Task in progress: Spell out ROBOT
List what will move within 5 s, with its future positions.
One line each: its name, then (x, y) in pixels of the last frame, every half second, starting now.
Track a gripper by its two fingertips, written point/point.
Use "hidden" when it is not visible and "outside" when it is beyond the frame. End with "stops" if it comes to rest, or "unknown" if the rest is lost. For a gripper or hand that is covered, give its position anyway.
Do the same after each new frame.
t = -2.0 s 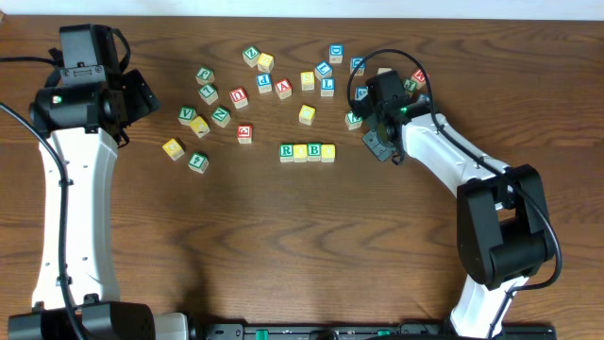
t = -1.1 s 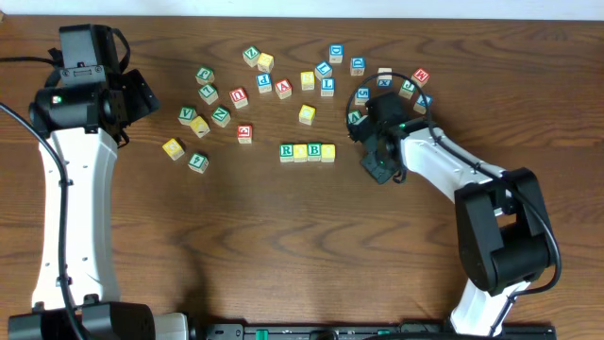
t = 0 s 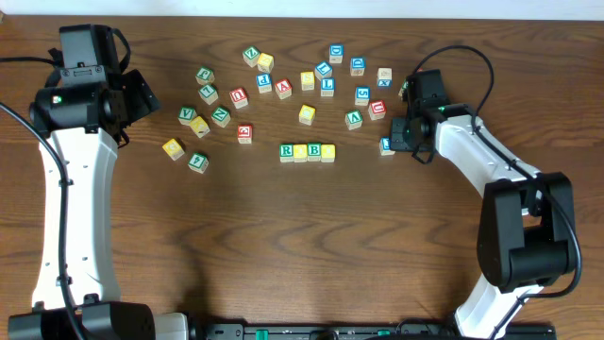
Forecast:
blue letter T block: (388, 145) (372, 148) (356, 151) (356, 151) (357, 156) (359, 168) (359, 175) (359, 175) (359, 175) hidden hidden
robot's right gripper: (404, 139)/(404, 139) (395, 146)/(395, 146) (361, 158)/(361, 158) (357, 127)/(357, 127) (355, 136)/(355, 136) (364, 157)/(364, 157) (372, 170)/(372, 170) (368, 180)/(368, 180) (367, 187)/(367, 187) (353, 175)/(353, 175) (348, 164)/(348, 164)

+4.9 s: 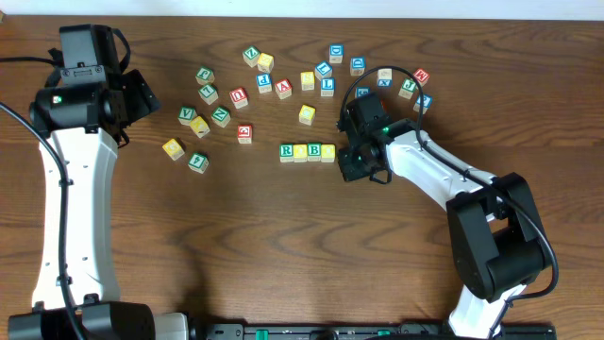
robot's right gripper: (349, 167)/(349, 167) (346, 162)/(346, 162) (366, 143)/(366, 143) (362, 150)/(362, 150) (355, 153)/(355, 153) (352, 151)/(352, 151) (350, 150)/(350, 150) (352, 153)/(353, 153) (385, 111)/(428, 108) (425, 130)/(483, 124) (461, 129)/(526, 132)

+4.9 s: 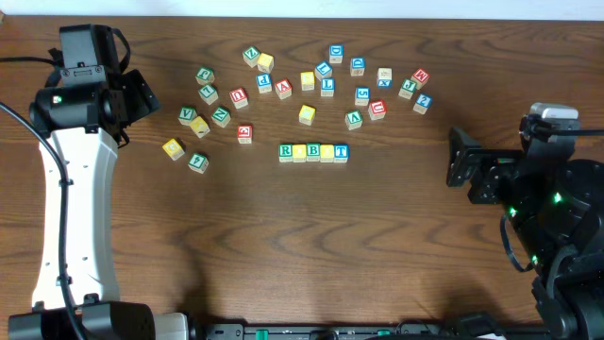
robot's left gripper: (83, 121)/(134, 98) (83, 121)/(134, 98) (83, 121)/(134, 98) (83, 121)/(134, 98) (83, 121)/(134, 98) (83, 121)/(134, 98) (64, 130)/(116, 99) (109, 175)/(163, 161) (126, 201)/(178, 191) stops
robot's right gripper: (455, 129)/(520, 129) (474, 160)/(535, 166) (451, 181)/(503, 185) (438, 190)/(486, 194) stops

